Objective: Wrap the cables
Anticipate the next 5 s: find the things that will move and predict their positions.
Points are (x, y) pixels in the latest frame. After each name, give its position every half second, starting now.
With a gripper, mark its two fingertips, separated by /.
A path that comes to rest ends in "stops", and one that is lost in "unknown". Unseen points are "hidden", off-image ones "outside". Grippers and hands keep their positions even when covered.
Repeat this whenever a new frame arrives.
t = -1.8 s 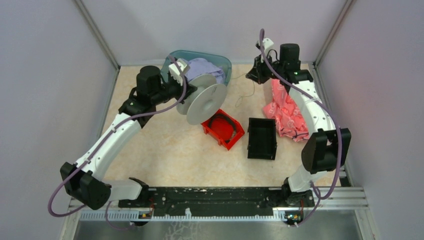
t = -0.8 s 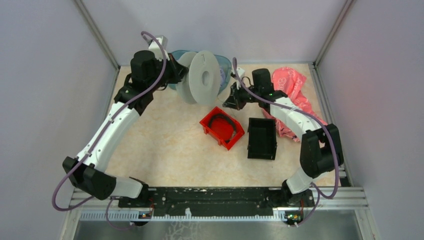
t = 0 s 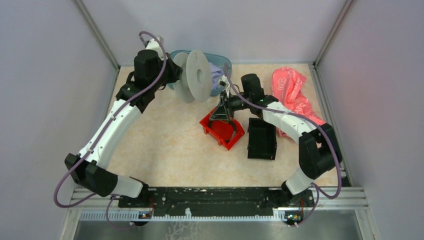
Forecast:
white plastic spool: (193, 76) (189, 77) (197, 80) (200, 82) (204, 83) (199, 84) (194, 83) (193, 80) (195, 68) (201, 62) (208, 67)
thin yellow cable: (210, 119) (209, 129) (212, 122) (213, 118) (225, 107) (211, 109) (196, 112) (190, 112) (196, 101) (213, 93) (226, 97)
robot's left gripper: (180, 68)/(180, 68) (177, 70)/(177, 70) (186, 72)/(186, 72) (191, 73)/(191, 73) (195, 74)/(195, 74) (195, 75)/(195, 75) (185, 72)/(185, 72) (185, 71)/(185, 71) (180, 52)/(180, 52) (190, 52)/(190, 52) (196, 56)/(196, 56)
robot's right gripper: (209, 118)/(209, 118) (203, 118)/(204, 118) (201, 102)/(201, 102) (202, 91)/(202, 91) (206, 87)/(206, 87) (208, 86)/(208, 86) (217, 96)/(221, 92) (214, 104)/(220, 98) (213, 101)/(219, 96) (219, 95)/(227, 88) (227, 94)/(235, 84)

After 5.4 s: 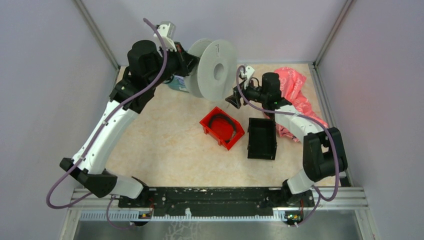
white plastic spool: (211, 69) (210, 69) (206, 68) (201, 68) (195, 68) (196, 75) (199, 77) (200, 72) (203, 69) (212, 71) (214, 73)
thin yellow cable: (228, 102) (229, 102) (227, 99) (223, 103) (212, 115) (202, 114) (201, 109) (208, 105) (214, 105) (225, 107) (228, 105)
robot's left gripper: (199, 58)/(199, 58) (196, 57)/(196, 57) (193, 57)/(193, 57) (189, 57)/(189, 57) (183, 57)/(183, 57) (188, 68)/(188, 68) (191, 75)/(191, 75) (190, 71)/(190, 71) (192, 56)/(192, 56) (202, 61)/(202, 61) (204, 62)/(204, 62)
robot's right gripper: (226, 98)/(233, 89) (228, 100)/(233, 94) (230, 99)/(230, 99) (229, 101)/(229, 101) (216, 119)/(216, 119) (206, 110)/(206, 110) (213, 86)/(213, 86) (221, 88)/(224, 83) (226, 99)/(234, 90) (226, 96)/(233, 88) (230, 96)/(231, 94)

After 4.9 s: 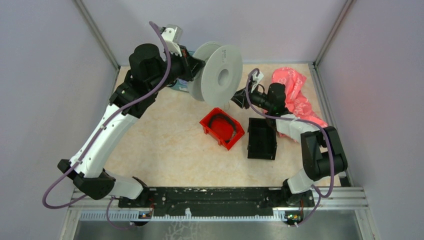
white plastic spool: (215, 74) (210, 70) (200, 72) (202, 86) (205, 90) (207, 93) (207, 94) (208, 96) (209, 99) (208, 94) (205, 91)
thin yellow cable: (228, 104) (229, 108) (217, 125) (213, 120) (226, 106) (237, 91) (242, 90) (235, 97) (231, 97) (226, 106) (223, 109)
robot's left gripper: (205, 62)/(205, 62) (199, 59)/(199, 59) (188, 62)/(188, 62) (193, 76)/(193, 76) (197, 79)/(197, 79) (200, 83)/(200, 83) (201, 84)/(201, 84) (202, 86)/(202, 86) (203, 88)/(203, 88) (199, 82)/(199, 82) (196, 80)/(196, 80)
robot's right gripper: (229, 96)/(231, 94) (230, 97)/(230, 97) (211, 123)/(211, 123) (203, 105)/(203, 105) (211, 86)/(212, 86) (223, 79)/(224, 79) (230, 83)/(231, 83) (233, 94)/(234, 93) (233, 99)/(234, 98) (228, 108)/(231, 105) (226, 112)/(228, 110)

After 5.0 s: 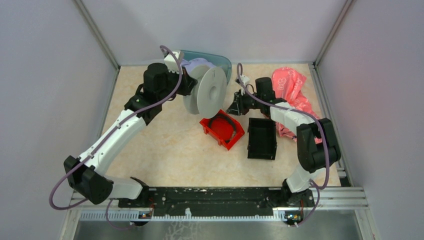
white plastic spool: (205, 91) (205, 89) (200, 86) (200, 85) (198, 84) (198, 92) (201, 97) (204, 99) (205, 100) (208, 103) (210, 110)
thin yellow cable: (224, 108) (216, 115) (212, 117) (218, 112) (221, 111) (224, 89) (225, 78) (225, 77) (228, 83) (233, 93) (238, 99)
robot's left gripper: (196, 80)/(196, 80) (195, 79)/(195, 79) (190, 77)/(190, 77) (189, 77)/(189, 77) (187, 75)/(187, 75) (190, 81)/(190, 81) (196, 86)/(196, 86) (198, 88)/(198, 88) (199, 88)/(199, 88) (201, 89)/(201, 89) (206, 98)/(206, 98)
robot's right gripper: (226, 111)/(228, 110) (218, 116)/(219, 116) (212, 120)/(215, 116) (220, 121)/(226, 113) (227, 122)/(233, 113) (231, 87)/(239, 81) (227, 74)/(236, 71) (228, 76)/(232, 75) (230, 88)/(231, 88) (239, 91)/(242, 89) (239, 96)/(244, 85)

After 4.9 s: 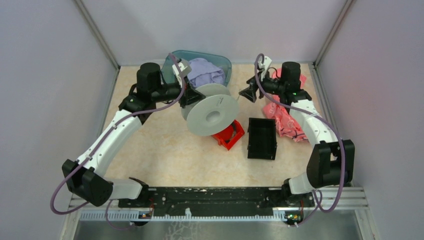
white plastic spool: (210, 109) (211, 111) (211, 109) (213, 92) (215, 93) (215, 95) (212, 94) (206, 91) (202, 90) (200, 84) (198, 79)
thin yellow cable: (238, 98) (238, 102) (238, 100) hidden hidden hidden hidden hidden hidden hidden (208, 124)
robot's left gripper: (205, 96)/(205, 96) (207, 98)/(207, 98) (207, 96)/(207, 96) (204, 80)/(204, 80) (204, 82)/(204, 82) (205, 87)/(205, 87) (202, 84)/(202, 84) (195, 83)/(195, 83) (191, 85)/(191, 85) (188, 81)/(188, 81) (185, 72)/(185, 72)
robot's right gripper: (239, 92)/(246, 82) (239, 99)/(242, 89) (240, 99)/(240, 99) (235, 100)/(235, 100) (228, 100)/(228, 100) (226, 100)/(226, 100) (231, 97)/(232, 96) (236, 98)/(239, 96) (237, 97)/(240, 95) (235, 101)/(240, 97) (218, 118)/(222, 112)

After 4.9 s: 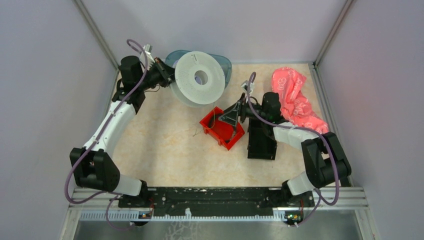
white plastic spool: (197, 80) (198, 77) (193, 71) (198, 79) (202, 86) (204, 91) (207, 93) (209, 96) (208, 95) (205, 91) (206, 88)
thin yellow cable: (208, 124) (209, 125) (202, 124) (196, 117) (197, 108) (208, 90) (224, 79) (232, 87) (232, 98) (229, 104) (226, 108)
robot's left gripper: (185, 73)/(185, 73) (185, 71)/(185, 71) (180, 64)/(180, 64) (193, 72)/(193, 72) (195, 77)/(195, 77) (200, 81)/(200, 81) (203, 82)/(203, 82) (204, 84)/(204, 84) (202, 83)/(202, 83) (196, 80)/(196, 80) (195, 76)/(195, 76)
robot's right gripper: (219, 117)/(223, 111) (213, 118)/(214, 116) (206, 115)/(206, 115) (196, 106)/(196, 106) (206, 90)/(206, 90) (217, 82)/(217, 82) (229, 79)/(230, 79) (235, 93)/(237, 92) (235, 104)/(238, 102) (232, 110)/(236, 107) (230, 112)/(231, 111)

